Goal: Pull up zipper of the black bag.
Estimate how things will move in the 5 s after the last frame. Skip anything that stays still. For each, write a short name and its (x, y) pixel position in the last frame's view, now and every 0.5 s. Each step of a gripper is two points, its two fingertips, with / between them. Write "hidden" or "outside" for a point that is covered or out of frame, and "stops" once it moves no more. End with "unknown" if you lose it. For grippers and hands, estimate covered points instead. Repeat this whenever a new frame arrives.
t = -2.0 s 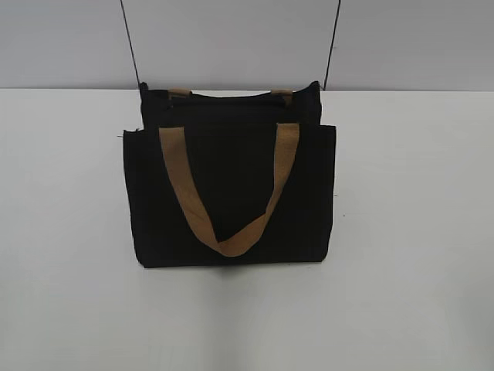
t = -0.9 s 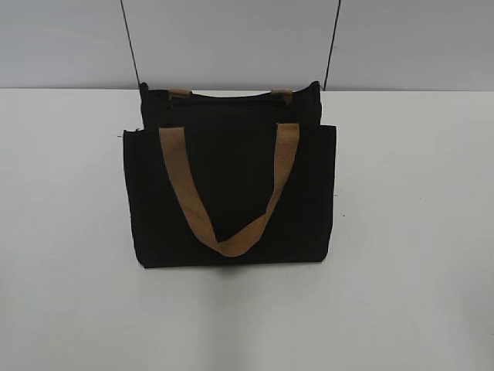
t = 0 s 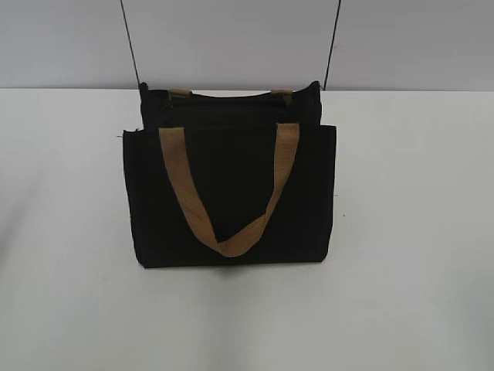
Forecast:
metal zipper pull with ring: hidden hidden hidden hidden hidden hidden (113, 93) (130, 101) stops
robot's left gripper: outside (25, 130)/(53, 140) (125, 178)/(138, 197) (158, 178)/(166, 192) (174, 187)/(175, 188) (146, 157)/(146, 158) (99, 88)/(100, 90) (94, 78)/(95, 79) (95, 78)/(96, 79) (95, 78)/(96, 79) (94, 68)/(95, 69)
robot's right gripper: outside outside outside outside outside outside outside outside outside (395, 120)/(433, 110) (170, 76)/(205, 65)

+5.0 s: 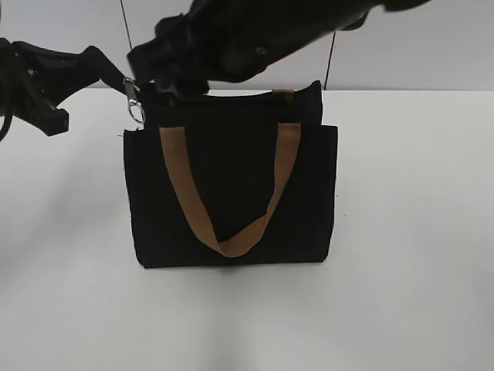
metal zipper pull with ring: (134, 100) hidden (134, 96) hidden hidden hidden hidden (136, 104) (165, 105) (233, 102) (292, 103)
robot's left gripper: (94, 67)/(95, 68) (94, 61)/(96, 62) (95, 60)/(96, 61) (97, 56)/(98, 57) (97, 54)/(99, 55) (98, 54)/(99, 55) (104, 112)/(105, 113) (98, 143)/(99, 143) (84, 142)/(85, 142) (81, 141)/(82, 142) (79, 142)/(80, 142)
robot's right gripper: (161, 81)/(196, 69) (135, 111)/(166, 100) (127, 128)/(153, 116) (114, 115)/(141, 107) (122, 104)/(149, 104) (131, 102)/(136, 102) (134, 107)/(139, 107) (138, 121)/(142, 120) (178, 114)/(178, 114) (248, 119)/(248, 119) (313, 122)/(313, 122)

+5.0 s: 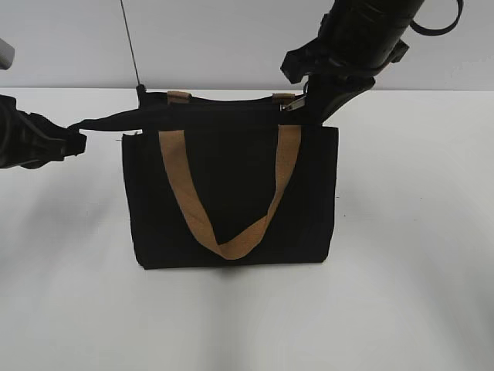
metal zipper pull with ring: (296, 103) (287, 111) stops
robot's left gripper: (79, 142)/(80, 142) (57, 137)/(89, 145) (46, 117)/(86, 130) (30, 153)/(75, 167) outside/(16, 201) outside stops
robot's right gripper: (314, 122)/(314, 122) (296, 126)/(327, 114) (341, 61)/(385, 39) (433, 115)/(482, 84) outside outside stops

